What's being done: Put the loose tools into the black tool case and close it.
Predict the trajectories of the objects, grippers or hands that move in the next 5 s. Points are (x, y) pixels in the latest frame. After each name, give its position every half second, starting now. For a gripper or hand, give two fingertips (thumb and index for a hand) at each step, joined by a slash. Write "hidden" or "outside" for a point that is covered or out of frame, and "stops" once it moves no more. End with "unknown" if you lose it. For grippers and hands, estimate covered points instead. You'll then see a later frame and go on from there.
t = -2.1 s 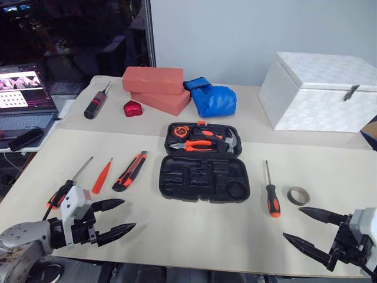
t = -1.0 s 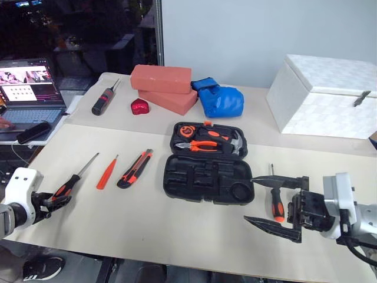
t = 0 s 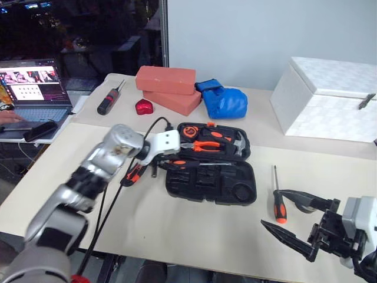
left gripper: (181, 159)/(180, 168) (187, 151)/(186, 159) (189, 140)/(189, 147) (192, 143)/(192, 147) (192, 151)/(192, 156) (192, 154)/(191, 158) (185, 142)/(190, 148) (181, 143)/(195, 155) (181, 152)/(195, 167) (179, 175)/(186, 201) (184, 179)/(190, 209)
right gripper: (277, 191)/(261, 221) (275, 191)/(257, 220) (273, 190)/(253, 218) (271, 189)/(250, 217) (270, 188)/(249, 215) (269, 186)/(248, 212) (269, 178)/(249, 203) (270, 173)/(251, 197) (272, 176)/(252, 199) (282, 185)/(261, 201) (285, 200)/(273, 203)
human hand: (16, 121)/(25, 119) (31, 117)/(40, 113) (44, 113)/(54, 109) outside outside outside outside outside outside outside outside

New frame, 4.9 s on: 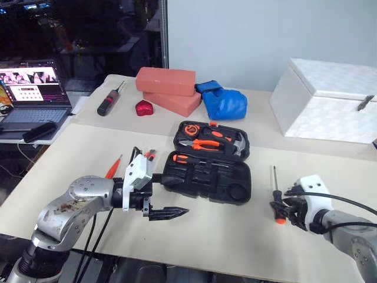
black tool case: (209, 163) (207, 163) (205, 163) (202, 163) (201, 164) (201, 165) (201, 165) (201, 165) (208, 165) stops
black and orange screwdriver: (199, 162) (196, 162) (191, 163) (187, 163) (186, 163) (186, 164) (187, 164) (187, 164) (192, 164) stops
black and orange screwdriver: (278, 198) (263, 190) (233, 175) (218, 169) (217, 170) (216, 171) (217, 172) (217, 172) (223, 173) stops
orange voltage tester pen: (112, 172) (110, 172) (106, 173) (104, 174) (104, 174) (105, 174) (105, 175) (104, 174) (116, 172) (119, 160) (127, 143)
orange and black utility knife: (138, 169) (137, 169) (133, 170) (131, 170) (131, 170) (132, 171) (132, 171) (132, 171) (138, 169) stops
left gripper: (184, 180)/(189, 210) (178, 179)/(185, 207) (161, 181)/(171, 210) (153, 181)/(164, 208) (147, 178)/(159, 204) (134, 174)/(150, 193) (105, 173)/(104, 180) (99, 176)/(107, 179) (143, 141)/(148, 147) (139, 133)/(146, 139) (130, 136)/(135, 141)
right gripper: (284, 200)/(270, 203) (272, 192)/(265, 196) (238, 174)/(235, 179) (220, 164)/(218, 169) (214, 159)/(213, 163) (217, 170)/(216, 174) (220, 162)/(216, 189) (224, 167)/(219, 200) (242, 168)/(230, 200) (245, 170)/(234, 203) (245, 172)/(234, 206)

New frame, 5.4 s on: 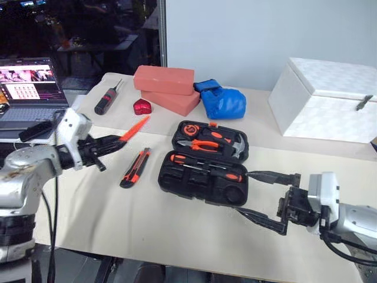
orange voltage tester pen: (133, 130) (179, 166) (186, 170) stops
left gripper: (122, 137)/(127, 142) (163, 165)/(165, 170) (169, 166)/(170, 172) (177, 170)/(179, 175) (186, 168)/(186, 172) (189, 168)/(188, 172) (190, 171)/(188, 174) (190, 173)/(188, 176) (189, 170)/(188, 174) (187, 164)/(185, 169) (188, 163)/(186, 167)
right gripper: (245, 173)/(234, 208) (258, 177)/(245, 210) (263, 177)/(249, 210) (264, 179)/(249, 212) (263, 178)/(248, 211) (262, 178)/(247, 211) (262, 179)/(246, 212) (261, 181)/(246, 214) stops

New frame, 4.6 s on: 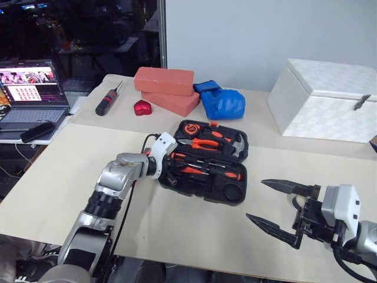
orange and black utility knife: (135, 168) (135, 168) (137, 167) (141, 162) (195, 176) (193, 183) (193, 186) (192, 188) (195, 190) stops
left gripper: (186, 163)/(185, 167) (188, 163)/(187, 167) (140, 173)/(152, 176) (133, 168)/(144, 172) (178, 175)/(184, 183) (178, 179)/(178, 187) (186, 169)/(184, 173) (194, 188)/(192, 192) (198, 193)/(196, 198) (198, 192)/(196, 198) (193, 183)/(197, 207)
right gripper: (261, 181)/(246, 214) (258, 179)/(243, 212) (250, 174)/(238, 207) (249, 173)/(239, 207) (267, 180)/(257, 214) (270, 187)/(259, 224) (269, 184)/(256, 220) (265, 185)/(253, 219) (270, 188)/(256, 219) (306, 188)/(283, 207) (305, 197)/(289, 207)

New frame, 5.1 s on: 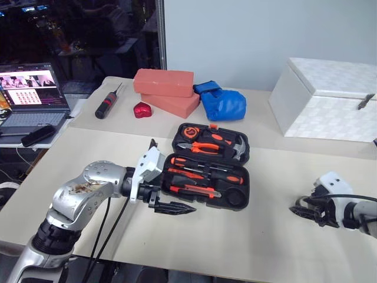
black tool case: (207, 167) (205, 166) (202, 165) (200, 164) (201, 165) (201, 165) (200, 166) (191, 163) stops
black and orange screwdriver: (192, 166) (191, 165) (187, 164) (185, 163) (187, 164) (187, 164) (186, 165) (177, 163) stops
black and orange screwdriver: (222, 176) (221, 175) (217, 173) (215, 171) (216, 173) (216, 173) (215, 174) (207, 171) stops
orange voltage tester pen: (187, 174) (186, 173) (183, 172) (180, 171) (181, 172) (181, 172) (181, 172) (173, 172) stops
orange and black utility knife: (195, 191) (193, 189) (190, 187) (188, 185) (190, 187) (189, 187) (188, 189) (181, 187) stops
roll of black tape: (306, 205) (277, 195) (246, 190) (231, 191) (229, 188) (228, 191) (221, 188) (209, 181) (208, 180) (213, 181) (224, 190)
left gripper: (192, 180)/(197, 210) (184, 183)/(188, 212) (177, 187)/(180, 214) (174, 189)/(177, 215) (171, 189)/(175, 215) (170, 186)/(174, 212) (170, 180)/(175, 205) (170, 169)/(178, 192) (165, 154)/(176, 171) (166, 177)/(171, 200) (167, 179)/(173, 202)
right gripper: (303, 199)/(289, 208) (271, 195)/(265, 199) (242, 193)/(238, 197) (228, 194)/(224, 199) (227, 191)/(223, 196) (227, 192)/(223, 200) (222, 182)/(215, 205) (216, 161)/(206, 179) (211, 170)/(203, 182) (211, 183)/(207, 190) (224, 193)/(219, 200)

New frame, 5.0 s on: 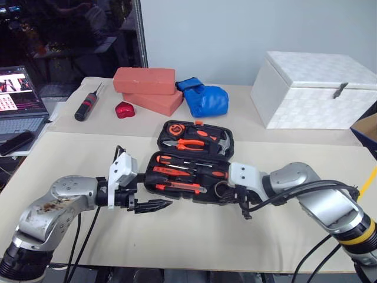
black tool case: (191, 163) (192, 164) (193, 164) (194, 165) (192, 165) (194, 165) (193, 164) (197, 162) (199, 164) (193, 185) (194, 189)
black and orange screwdriver: (177, 163) (178, 164) (179, 164) (180, 165) (177, 165) (179, 166) (177, 169) (180, 171) (181, 171) (176, 173) hidden
black and orange screwdriver: (207, 171) (208, 171) (209, 172) (210, 173) (209, 173) (210, 173) (209, 176) (213, 178) (214, 178) (210, 182) hidden
orange voltage tester pen: (173, 172) (173, 172) (174, 172) (175, 172) (173, 173) (174, 175) (173, 178) (176, 181) (177, 180) (173, 183) hidden
orange and black utility knife: (181, 187) (182, 187) (182, 187) (183, 187) (181, 189) (184, 191) (183, 195) (186, 198) (187, 197) (180, 200) hidden
roll of black tape: (224, 190) (224, 191) (223, 192) (223, 194) (221, 195) (224, 195) (224, 198) (227, 201) (228, 201) (223, 206) hidden
left gripper: (167, 179)/(173, 202) (164, 165)/(172, 185) (160, 148)/(171, 163) (156, 131)/(169, 140) (171, 136)/(173, 141) (166, 136)/(166, 141) (163, 134)/(164, 140) (161, 132)/(162, 136) (158, 137)/(159, 143) (139, 172)/(141, 181) (135, 187)/(136, 190)
right gripper: (224, 193)/(219, 200) (226, 177)/(221, 183) (230, 157)/(224, 163) (233, 137)/(226, 142) (236, 144)/(235, 148) (235, 143)/(234, 147) (236, 144)/(235, 149) (242, 146)/(241, 149) (249, 152)/(246, 157) (255, 185)/(249, 192) (246, 228)/(245, 231)

